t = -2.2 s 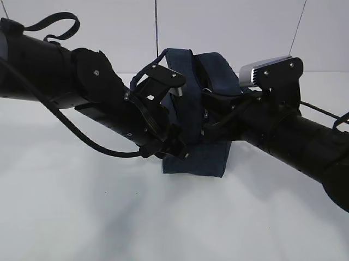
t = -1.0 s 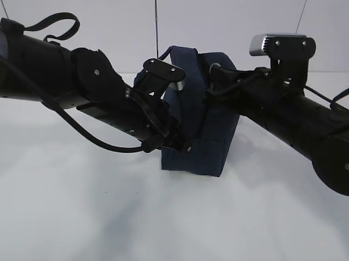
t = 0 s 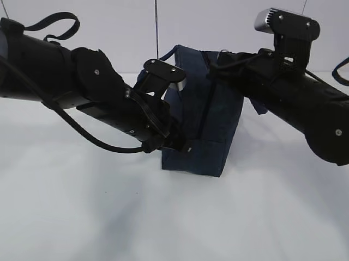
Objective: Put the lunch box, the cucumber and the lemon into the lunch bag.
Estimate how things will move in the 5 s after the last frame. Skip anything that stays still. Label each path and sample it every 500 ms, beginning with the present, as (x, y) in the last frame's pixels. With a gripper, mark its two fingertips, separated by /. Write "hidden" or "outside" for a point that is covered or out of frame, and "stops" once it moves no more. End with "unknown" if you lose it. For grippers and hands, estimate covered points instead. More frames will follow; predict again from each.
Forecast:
navy lunch bag: (201, 109) (200, 109) (200, 110) (200, 110) (200, 111) (200, 112) (202, 114) (202, 116) stops
robot's left gripper: (183, 142)/(183, 143) (183, 143)/(183, 143) (182, 145)/(182, 145) (181, 146)/(181, 146) (181, 148)/(181, 148) (181, 149)/(181, 149) (181, 150)/(181, 150) (181, 148)/(183, 149) (162, 109)/(176, 113) (172, 57)/(190, 55) (185, 74)/(202, 70)
robot's right gripper: (228, 60)/(229, 60) (221, 50)/(222, 51) (219, 41)/(220, 42) (215, 46)/(216, 46) (209, 36)/(210, 36) (208, 35)/(209, 35) (215, 48)/(216, 48) (216, 49)/(216, 49) stops

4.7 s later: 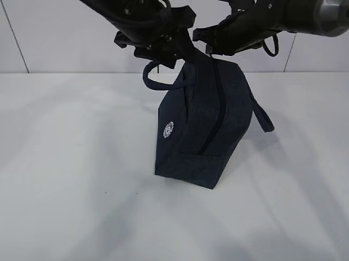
navy lunch bag: (202, 118) (202, 119) (195, 125) (188, 131) (183, 134) (181, 136) (179, 137) (174, 135) (169, 132) (166, 132) (161, 130)
robot's left gripper: (178, 64)/(195, 60) (191, 80)/(206, 77) (196, 88)/(196, 88) (190, 101)/(190, 101) (175, 98)/(175, 98) (167, 92)/(175, 93) (172, 85)/(185, 86) (184, 91)/(185, 91) (184, 83)/(184, 83) (183, 86)/(183, 86) (173, 85)/(173, 85)
robot's right gripper: (217, 50)/(218, 50) (217, 51)/(218, 51) (217, 52)/(217, 52) (215, 65)/(216, 65) (215, 78)/(216, 78) (214, 81)/(215, 81) (210, 80)/(210, 80) (210, 79)/(210, 79) (213, 87)/(214, 87) (212, 87)/(213, 87) (217, 65)/(229, 64)

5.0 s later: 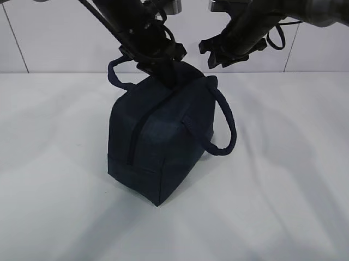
navy lunch bag: (161, 130) (154, 131) stops
robot's left gripper: (173, 85)/(173, 85) (157, 91)/(158, 91) (146, 79)/(161, 81) (122, 39)/(139, 42) (88, 29)/(105, 33) (20, 4)/(39, 7) outside outside stops
robot's right gripper: (217, 65)/(229, 64) (234, 59)/(250, 57) (243, 58)/(259, 55) (254, 39)/(271, 36) (284, 45)/(302, 42) (321, 54)/(341, 51) outside outside stops

